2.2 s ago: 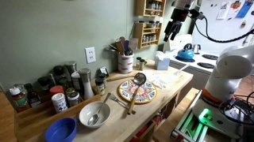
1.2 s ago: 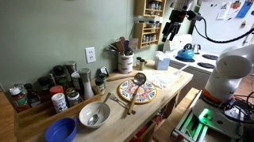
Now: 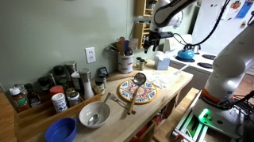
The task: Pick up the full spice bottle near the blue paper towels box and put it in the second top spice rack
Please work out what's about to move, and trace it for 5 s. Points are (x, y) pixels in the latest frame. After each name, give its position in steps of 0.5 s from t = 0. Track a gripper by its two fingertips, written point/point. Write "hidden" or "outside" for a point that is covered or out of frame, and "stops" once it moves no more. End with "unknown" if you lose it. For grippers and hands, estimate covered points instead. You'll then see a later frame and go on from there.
full spice bottle with black cap: (142, 65) (142, 65) (142, 65) (142, 65) (142, 65) (142, 65) (143, 64) (146, 56) (150, 39) (155, 23) (158, 15)
gripper: (153, 51)/(146, 53) (150, 54)/(143, 56) (147, 57)/(140, 59) (147, 60)/(140, 62) (146, 60)/(139, 61) (144, 62)/(140, 63) (145, 61)/(142, 62) (149, 53)/(145, 54) (154, 36)/(150, 35) (160, 19)/(155, 18) (163, 13)/(158, 11)

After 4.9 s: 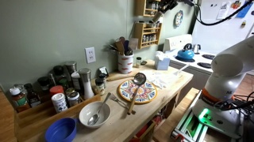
full spice bottle with black cap: (158, 16) (157, 8) (157, 2) (153, 2) (150, 3) (150, 4) (150, 3) (149, 3) (149, 4) stops
gripper: (163, 13)/(158, 11) (163, 10)/(158, 8) outside outside (156, 0)/outside (154, 3)/(150, 1) (154, 3)/(150, 1) (154, 3)/(150, 1) (154, 2)/(149, 1) (153, 3)/(149, 2) (152, 4)/(148, 3)

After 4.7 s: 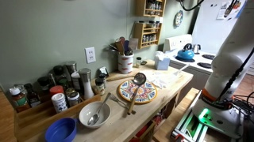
gripper: (153, 3)/(149, 2) (152, 4)/(148, 3) (152, 4)/(148, 3) (153, 3)/(148, 3) (156, 4)/(149, 3) (159, 4)/(154, 2) (154, 6)/(152, 5) (151, 7)/(151, 7) (151, 4)/(151, 4) (151, 3)/(151, 3) (160, 1)/(158, 0)

